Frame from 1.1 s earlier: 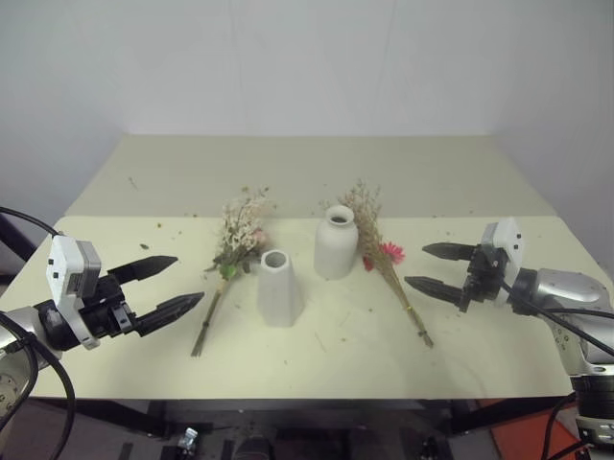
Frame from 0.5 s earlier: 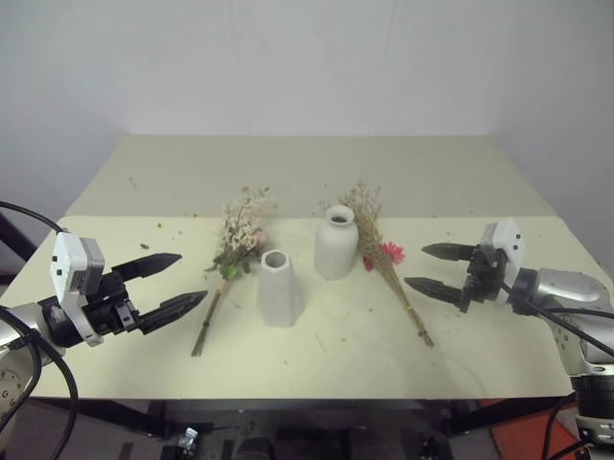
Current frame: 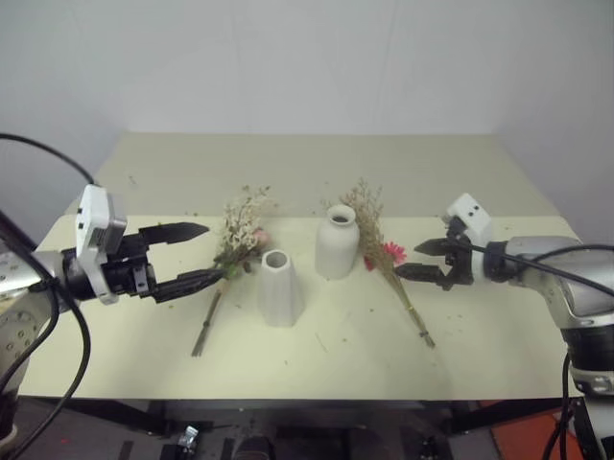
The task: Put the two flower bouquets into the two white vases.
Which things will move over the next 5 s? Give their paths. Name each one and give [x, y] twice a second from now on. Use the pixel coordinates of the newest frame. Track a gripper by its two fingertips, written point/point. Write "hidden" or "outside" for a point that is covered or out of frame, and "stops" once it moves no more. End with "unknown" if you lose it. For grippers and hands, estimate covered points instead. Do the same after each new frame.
brown dried bouquet with red flowers: [377, 245] [374, 244] [366, 242] [397, 149] [370, 85] [321, 72] [323, 95] [321, 131] [323, 128] stops
left gripper: [210, 229]/[226, 272] [235, 211]/[248, 255] [235, 207]/[246, 253] [229, 200]/[241, 246] [231, 200]/[243, 245] [233, 199]/[247, 244] [234, 199]/[247, 244] [232, 200]/[245, 245] [218, 217]/[234, 258] [191, 270]/[219, 297] [204, 285]/[239, 299]
right gripper: [413, 249]/[393, 270] [412, 281]/[390, 301] [400, 283]/[396, 287] [406, 218]/[403, 222] [363, 172]/[360, 176] [316, 156]/[311, 159] [323, 172]/[315, 176] [340, 186]/[320, 198] [368, 202]/[346, 229] [379, 214]/[371, 253] [371, 218]/[373, 265]

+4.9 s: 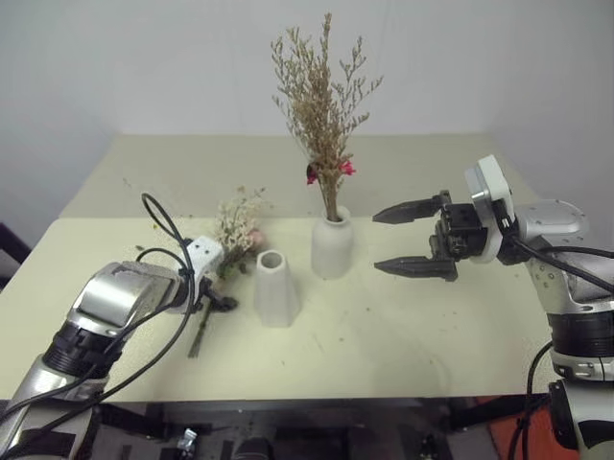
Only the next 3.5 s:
white bouquet with pink roses: [230, 253] [206, 194] [172, 121] [164, 61] [227, 78] [276, 105] [283, 134] [297, 168]
left gripper: [201, 286]/[237, 304] [200, 234]/[225, 245] [195, 170]/[209, 178] [206, 121]/[213, 126] [255, 149]/[262, 155] [295, 182]/[300, 189] [278, 202]/[299, 219] [277, 213]/[301, 241]

